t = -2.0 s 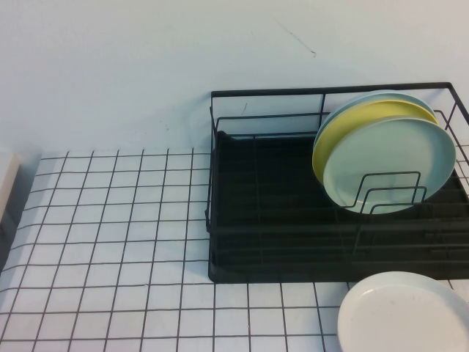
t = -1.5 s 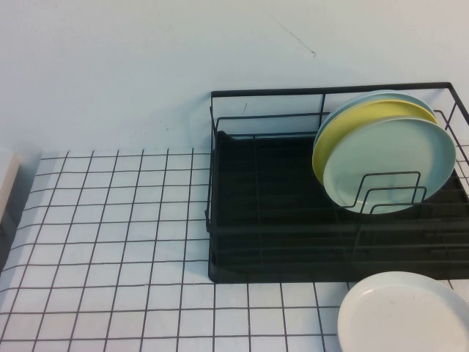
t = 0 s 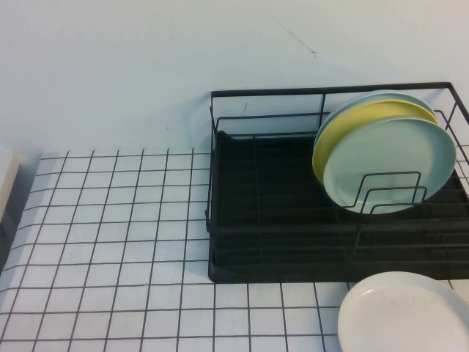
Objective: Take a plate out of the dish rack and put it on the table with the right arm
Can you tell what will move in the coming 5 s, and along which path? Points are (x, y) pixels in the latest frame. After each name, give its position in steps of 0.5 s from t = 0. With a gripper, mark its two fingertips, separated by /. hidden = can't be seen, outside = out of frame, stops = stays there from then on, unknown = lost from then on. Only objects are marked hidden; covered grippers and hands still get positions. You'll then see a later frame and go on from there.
pale green plate: (389, 166) (389, 166) (389, 166) (389, 166) (389, 166) (389, 166) (392, 188) (399, 242) (405, 296) (408, 318) (408, 318)
yellow plate: (377, 147) (377, 147) (377, 147) (377, 147) (377, 147) (373, 147) (373, 147) (385, 147) (396, 147) (401, 147) (401, 147)
black robot gripper: outside outside outside outside (437, 160)/(451, 139) (427, 146)/(436, 128) (430, 136)/(434, 125) outside outside outside outside

